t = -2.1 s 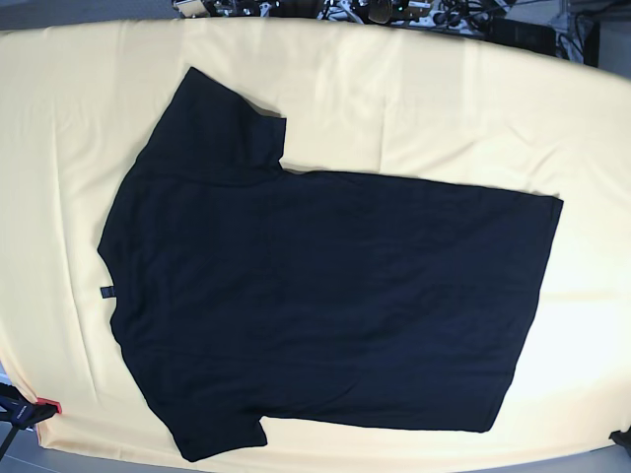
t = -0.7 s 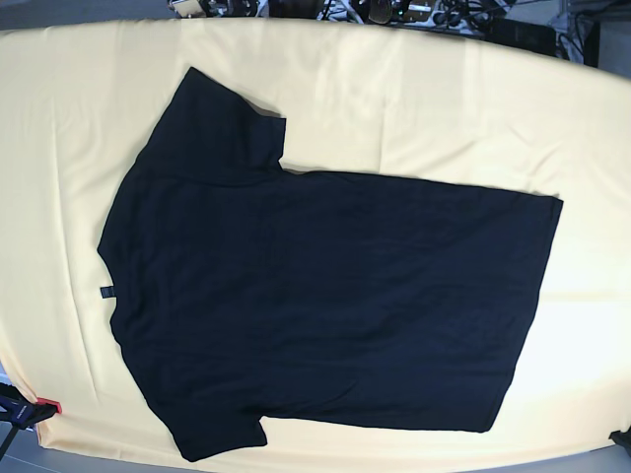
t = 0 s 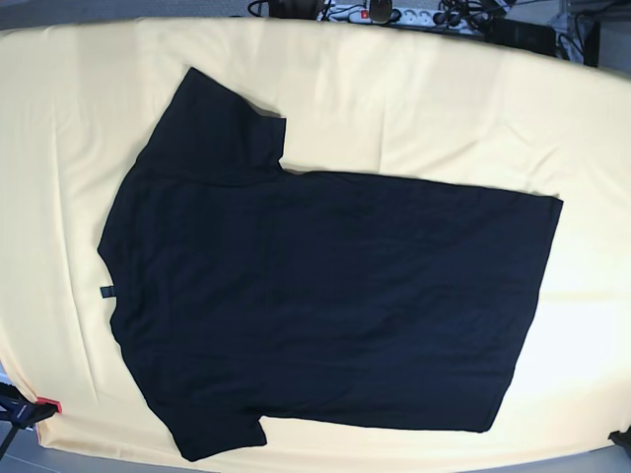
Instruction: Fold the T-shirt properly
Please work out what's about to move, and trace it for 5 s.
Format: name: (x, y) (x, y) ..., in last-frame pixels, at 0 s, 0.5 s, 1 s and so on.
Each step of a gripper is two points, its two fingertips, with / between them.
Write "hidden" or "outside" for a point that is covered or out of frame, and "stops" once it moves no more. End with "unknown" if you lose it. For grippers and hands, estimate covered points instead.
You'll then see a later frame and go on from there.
dark navy T-shirt: (304, 284) (304, 284) (304, 284) (304, 284) (303, 285) (301, 287) (301, 288) (301, 285) (295, 255) (292, 222) (295, 202)
robot's left gripper: outside (455, 16)/(454, 15) (493, 127)/(492, 127) (523, 191)/(513, 156) (493, 222)/(491, 189) (490, 221)/(490, 218) (488, 221)/(488, 219) (488, 221)/(488, 219) (487, 162)/(487, 160) (484, 83)/(485, 80) (490, 77)/(491, 75)
robot's right gripper: outside outside (156, 99)/(154, 100) (195, 103)/(194, 104) (200, 100)/(199, 101) (214, 78)/(193, 102) (210, 73)/(187, 98) (189, 110)/(187, 112) (112, 104)/(110, 107) (104, 35)/(101, 38) (121, 107)/(118, 110)

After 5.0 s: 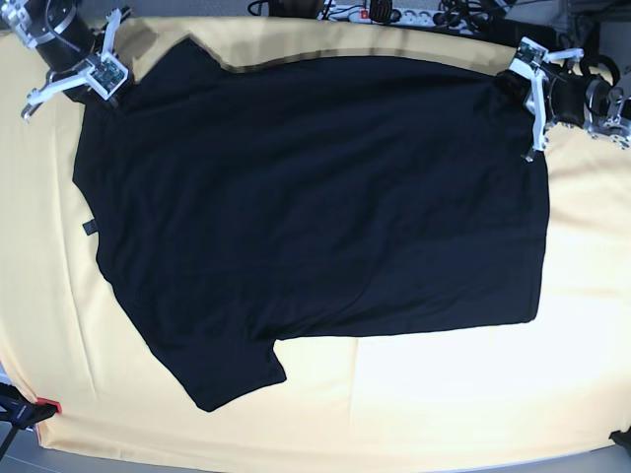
dark navy T-shirt: (295, 202) (295, 226) (295, 232) (295, 234) (295, 235) (295, 239) stops
robot's left gripper: (490, 77)/(491, 75) (465, 143)/(466, 141) (455, 181)/(455, 179) (455, 219)/(458, 171) (498, 143)/(510, 99) (502, 157)/(504, 139) (496, 158)/(497, 153) (496, 160)/(497, 155) (488, 181)/(491, 163) (487, 192)/(487, 188) (488, 208)/(487, 184)
robot's right gripper: (121, 107)/(118, 110) (117, 179)/(114, 182) (126, 211)/(124, 213) (143, 199)/(110, 230) (173, 153)/(144, 192) (168, 157)/(138, 194) (154, 116)/(130, 153) (136, 132)/(132, 138) (143, 132)/(128, 153) (133, 147)/(131, 150) (141, 136)/(127, 154)

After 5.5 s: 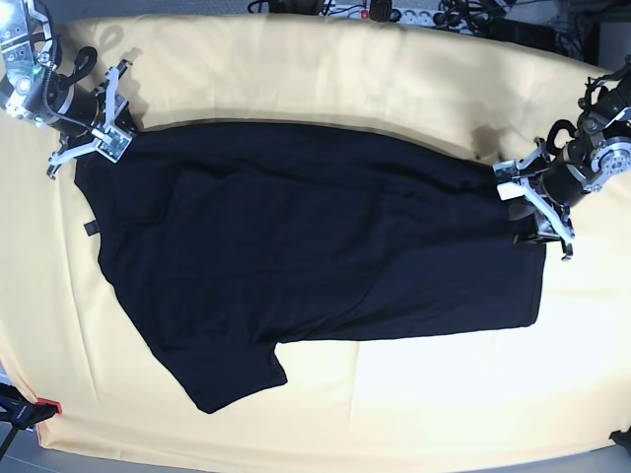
dark navy T-shirt: (292, 239) (294, 237) (295, 237) (295, 237) (293, 240) (288, 247) (266, 219) (270, 181) (277, 168) (280, 158) (280, 154)
robot's left gripper: (502, 247)/(497, 221) (495, 202)/(495, 175) (517, 147)/(525, 120) (515, 175)/(517, 148) (508, 177)/(508, 174) (497, 192)/(497, 189) (480, 147)/(481, 144) (500, 107)/(501, 103) (503, 93)/(504, 89) (501, 84)/(507, 65) (506, 135)/(514, 91)
robot's right gripper: (141, 136)/(127, 154) (141, 136)/(127, 154) (140, 136)/(127, 155) (141, 134)/(127, 152) (137, 134)/(123, 152) (95, 153)/(93, 156) (54, 122)/(52, 124) (64, 75)/(62, 77) (76, 68)/(74, 71) (79, 49)/(67, 62) (64, 51)/(31, 85)

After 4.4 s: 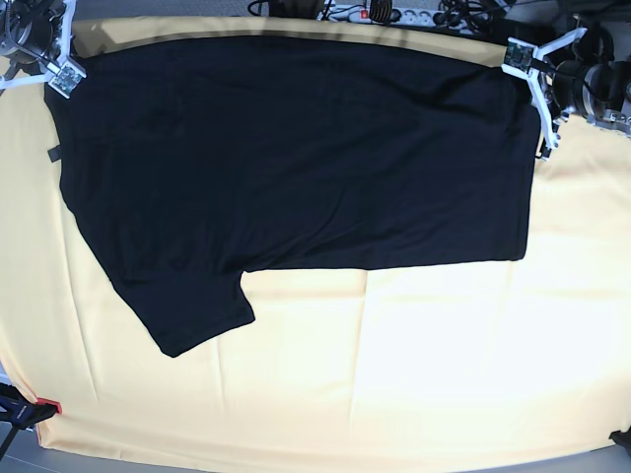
dark navy T-shirt: (280, 160) (280, 154) (280, 154) (280, 154) (280, 154) (284, 171) (287, 179) (287, 180) (287, 180) (290, 189) (291, 201)
robot's left gripper: (503, 76)/(504, 73) (502, 118)/(511, 75) (517, 213)/(506, 170) (546, 275)/(517, 267) (497, 249)/(475, 247) (485, 272)/(484, 272) (492, 308)/(491, 308) (482, 291)/(481, 291) (479, 290)/(478, 290) (481, 313)/(480, 312) (488, 328)/(487, 328)
robot's right gripper: (74, 55)/(72, 57) (77, 41)/(46, 76) (58, 109)/(20, 138) (55, 115)/(17, 145) (57, 118)/(19, 147) (55, 179)/(13, 204) (104, 243)/(72, 256) (136, 283)/(111, 282) (135, 281)/(133, 281) (127, 318)/(125, 318) (103, 329)/(101, 329)

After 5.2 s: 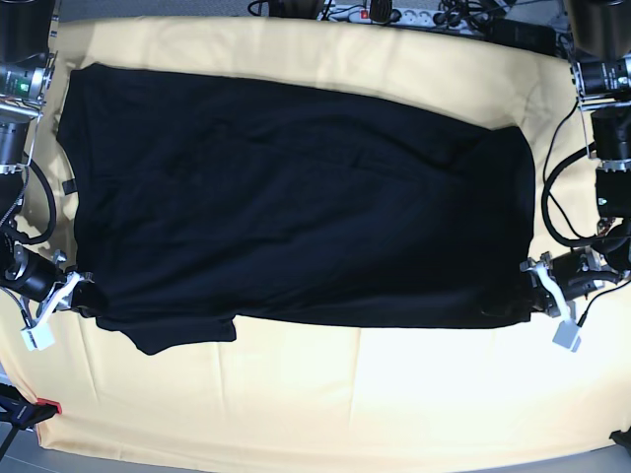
dark navy T-shirt: (292, 206) (289, 187) (284, 165) (281, 160) (281, 160) (281, 160) (282, 158) stops
robot's left gripper: (481, 314)/(480, 314) (518, 283)/(518, 282) (498, 224)/(498, 224) (501, 210)/(486, 193) (495, 192)/(480, 176) (495, 192)/(480, 175) (495, 192)/(480, 176) (494, 192)/(480, 175) (498, 192)/(484, 175) (548, 198)/(532, 180) (614, 251)/(594, 246)
robot's right gripper: (106, 318)/(104, 318) (93, 288)/(91, 288) (97, 228)/(95, 229) (105, 231)/(82, 243) (142, 269)/(117, 276) (166, 265)/(142, 268) (165, 288)/(163, 289) (195, 179)/(193, 181) (166, 129)/(164, 132) (161, 142)/(140, 183) (148, 171)/(147, 172)

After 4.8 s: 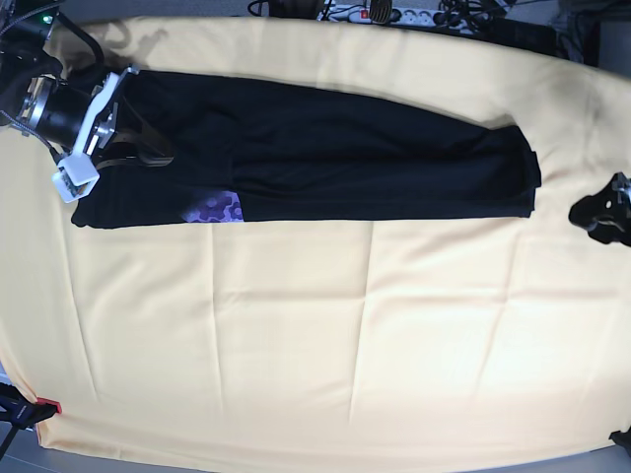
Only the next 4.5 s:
dark navy T-shirt: (286, 155) (286, 155) (288, 154) (298, 151) (316, 149) (340, 150) (337, 152) (317, 152) (290, 152) (274, 153)
robot's left gripper: (579, 232)/(561, 218) (583, 204)/(566, 205) (527, 185)/(512, 189) (470, 175)/(469, 175) (514, 172)/(512, 172) (530, 178)/(529, 178) (529, 185)/(527, 184) (453, 185)/(451, 183) (372, 176)/(371, 174) (375, 189)/(361, 166)
robot's right gripper: (170, 158)/(169, 160) (150, 152)/(149, 152) (151, 151)/(150, 152) (155, 153)/(154, 153) (159, 166)/(158, 167) (179, 160)/(178, 160) (204, 149)/(203, 150) stops

